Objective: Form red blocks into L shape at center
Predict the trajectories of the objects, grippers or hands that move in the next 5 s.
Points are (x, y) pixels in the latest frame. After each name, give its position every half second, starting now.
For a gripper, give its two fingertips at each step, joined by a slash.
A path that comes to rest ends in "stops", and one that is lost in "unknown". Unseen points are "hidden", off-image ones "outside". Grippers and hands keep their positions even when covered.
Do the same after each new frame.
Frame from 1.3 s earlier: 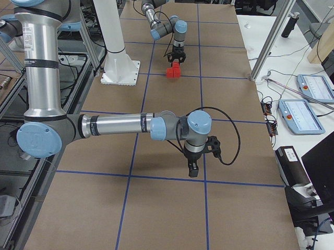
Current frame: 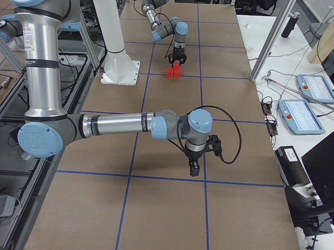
robot's left gripper: (179, 69)/(172, 69) (179, 70)/(173, 69) (180, 69)/(172, 69) (182, 68)/(171, 67) (185, 62)/(174, 62) (202, 44)/(192, 47) (205, 22)/(199, 26) (197, 2)/(195, 7) outside stops
robot's right gripper: (189, 156)/(192, 174) (189, 156)/(193, 174) (189, 156)/(193, 173) (189, 156)/(193, 173) (189, 156)/(193, 173) (189, 156)/(192, 174) (188, 158)/(191, 175) (187, 159)/(190, 176) (187, 161)/(190, 178) (187, 162)/(190, 180) (186, 163)/(188, 181)

